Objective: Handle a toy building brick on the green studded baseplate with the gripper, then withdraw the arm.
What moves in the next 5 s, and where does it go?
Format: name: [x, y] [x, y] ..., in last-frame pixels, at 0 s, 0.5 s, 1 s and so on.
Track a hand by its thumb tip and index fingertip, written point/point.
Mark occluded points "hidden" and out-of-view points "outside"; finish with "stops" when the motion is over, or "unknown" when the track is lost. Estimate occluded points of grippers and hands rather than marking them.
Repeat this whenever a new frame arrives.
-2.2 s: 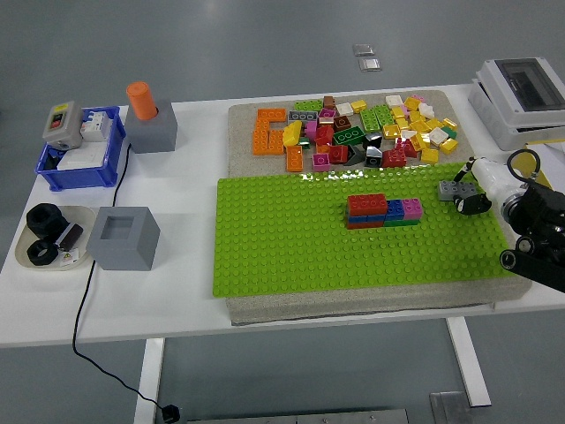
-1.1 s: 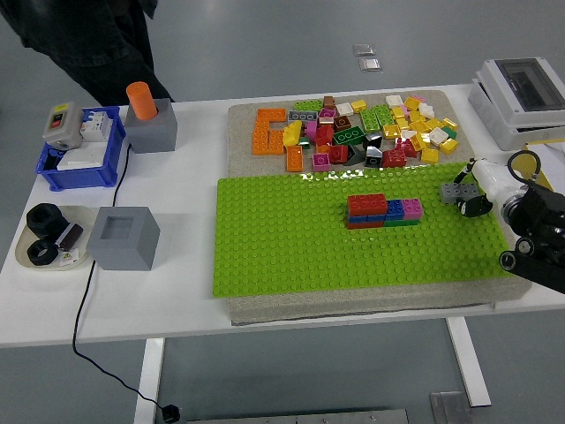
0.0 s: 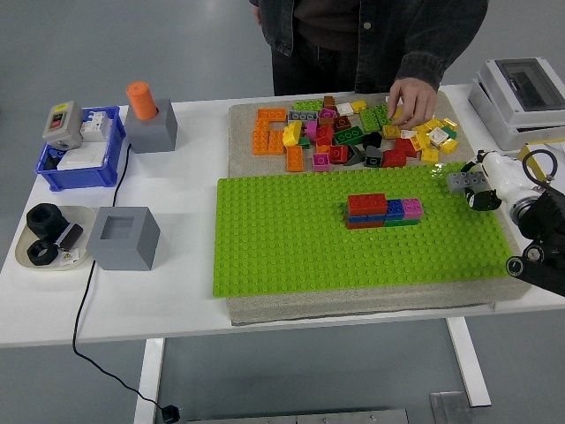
gray 2x4 toy brick: [466, 181] [459, 182] [424, 191] [410, 196] [408, 200] [406, 200] stops
small red toy brick: [324, 135] [350, 134] [448, 129] hidden [471, 196] stops
white and black robot hand: [467, 189]/[462, 171] [459, 190]/[455, 172] [426, 200]/[420, 180] [413, 205]/[406, 185] [409, 209]/[402, 188] [406, 209]/[400, 189] [405, 208]/[398, 188] stops
human hand on the left: [260, 19]/[260, 25] [272, 29]/[270, 36] [261, 43]/[254, 51] [261, 29]/[258, 36] [251, 28]/[246, 36] [166, 15]/[163, 23] [105, 5]/[103, 12] outside outside outside outside
human hand on the right: [389, 117]/[395, 123] [350, 127]/[349, 142] [446, 133]/[462, 145] [464, 181]/[482, 193] [463, 136]/[481, 148] [340, 88]/[353, 95] [248, 60]/[257, 64] outside outside outside outside

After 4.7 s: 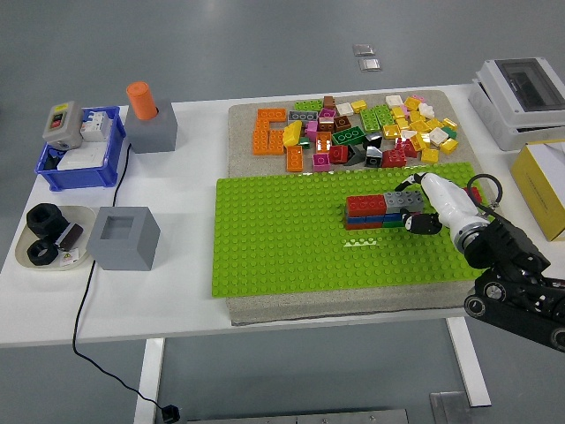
white and black robot hand: [403, 210]/[395, 190] [403, 211]/[395, 191] [402, 212]/[394, 191] [402, 212]/[394, 192] [400, 219]/[396, 190] [393, 225]/[399, 187] [398, 211]/[407, 172] [396, 208]/[404, 181] [398, 208]/[400, 191] [398, 213]/[398, 196] [398, 216]/[397, 198]

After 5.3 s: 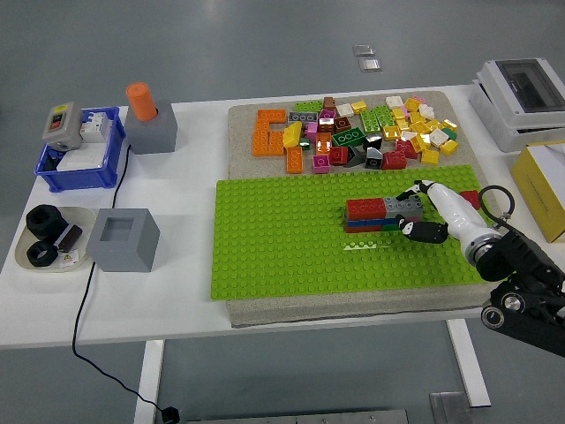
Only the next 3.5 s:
white and black robot hand: [398, 216]/[396, 199] [409, 193]/[411, 174] [428, 167]/[433, 148] [458, 162]/[469, 138] [464, 178]/[474, 154] [482, 183]/[497, 153] [499, 173]/[514, 134] [510, 170]/[517, 130]

